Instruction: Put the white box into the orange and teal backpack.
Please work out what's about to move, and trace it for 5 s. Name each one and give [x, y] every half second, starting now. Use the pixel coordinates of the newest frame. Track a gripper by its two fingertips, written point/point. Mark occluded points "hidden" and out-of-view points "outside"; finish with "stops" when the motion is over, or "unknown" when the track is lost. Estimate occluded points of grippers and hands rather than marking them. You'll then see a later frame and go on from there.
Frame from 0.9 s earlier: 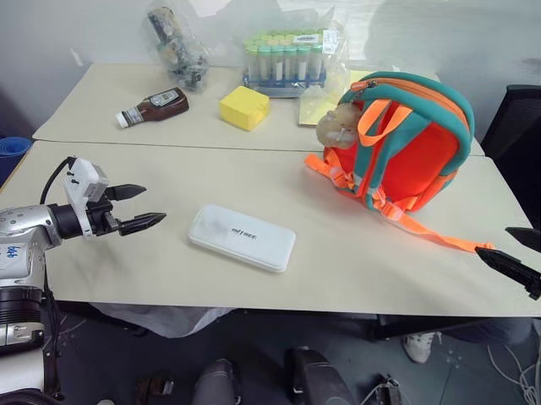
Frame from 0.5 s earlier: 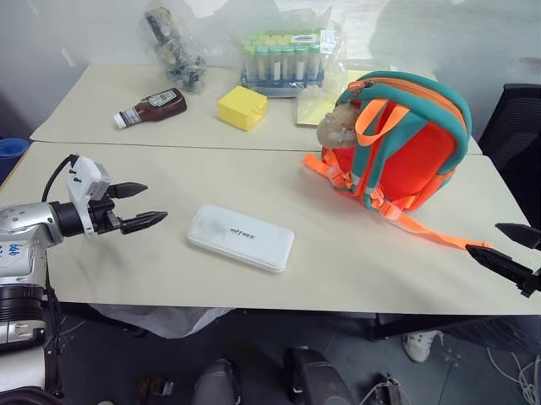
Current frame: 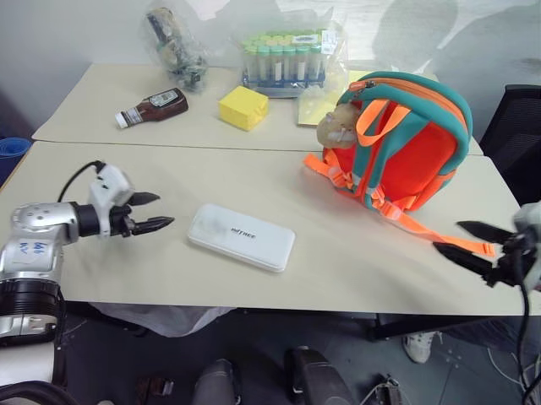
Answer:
white box: [242, 238] [244, 237] [282, 249] [284, 249] [278, 246] [268, 217] [258, 189] [247, 156] [217, 121] [229, 123] [253, 154]
orange and teal backpack: [398, 143] [398, 143] [398, 143] [398, 143] [398, 143] [398, 142] [397, 142] [398, 140] [390, 145] [381, 159] [376, 172]
beige plush keychain: [339, 127] [339, 127] [339, 127] [339, 127] [339, 127] [338, 127] [338, 126] [339, 125] [324, 135] [318, 162] [325, 184]
left gripper: [175, 219]/[161, 197] [195, 223]/[197, 218] [229, 241]/[230, 237] [229, 234]/[223, 236] [256, 241]/[247, 244] [248, 218]/[240, 221] [240, 194]/[234, 198] [231, 166]/[226, 171] [207, 135]/[202, 142] [217, 138]/[212, 140] [237, 169]/[234, 162]
right gripper: [433, 243]/[456, 223] [334, 258]/[336, 256] [347, 250]/[349, 248] [347, 260]/[349, 257] [331, 257]/[333, 254] [335, 226]/[338, 224] [339, 194]/[342, 195] [331, 158]/[336, 164] [327, 167]/[334, 171] [334, 184]/[342, 187] [354, 192]/[362, 196]

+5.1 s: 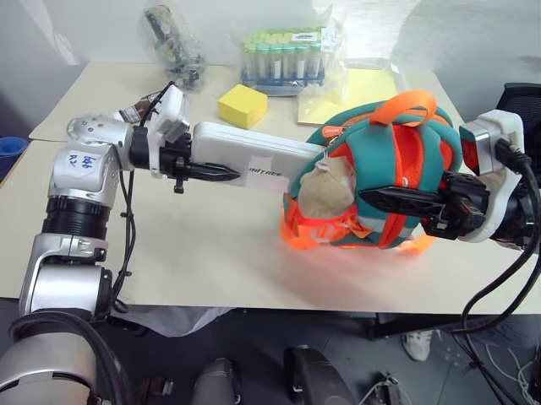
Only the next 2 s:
orange and teal backpack: [374, 175] [376, 175] [354, 176] [359, 177] [360, 178]
beige plush keychain: [326, 188] [316, 188] [298, 186] [304, 180] [309, 178]
left gripper: [241, 175]/[238, 166] [334, 178]/[331, 166] [264, 185]/[265, 149] [303, 205]/[303, 155] [306, 189]/[302, 167]
right gripper: [358, 194]/[366, 197] [341, 199]/[351, 202] [336, 208]/[344, 210] stops

